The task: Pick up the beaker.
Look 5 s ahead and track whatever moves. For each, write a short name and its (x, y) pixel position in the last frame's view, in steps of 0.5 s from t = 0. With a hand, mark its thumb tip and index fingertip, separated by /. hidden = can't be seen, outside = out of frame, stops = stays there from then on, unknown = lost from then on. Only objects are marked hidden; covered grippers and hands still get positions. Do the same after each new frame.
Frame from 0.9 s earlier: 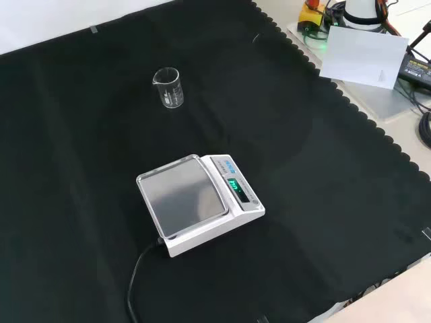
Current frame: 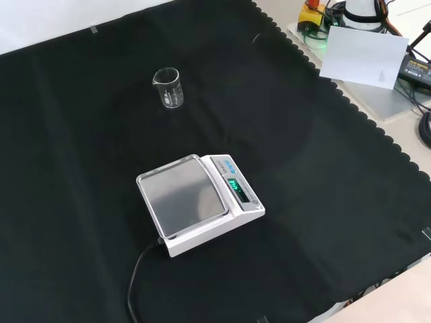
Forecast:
white robot hand: outside outside outside (196, 20)/(144, 6) (191, 33)/(138, 20) (187, 54)/(134, 43) (188, 72)/(135, 64) (190, 82)/(136, 76) (190, 87)/(136, 80) (189, 89)/(137, 82) (188, 88)/(142, 83)

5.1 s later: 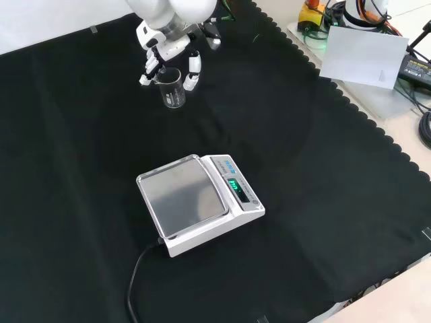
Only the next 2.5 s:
clear glass beaker: (171, 87) (172, 88) (172, 87) (171, 80) (170, 74) (170, 62)
white robot hand: (187, 87)/(143, 83) (184, 90)/(150, 84) (183, 90)/(156, 84) (182, 83)/(156, 77) (181, 77)/(156, 70) (183, 65)/(156, 57)

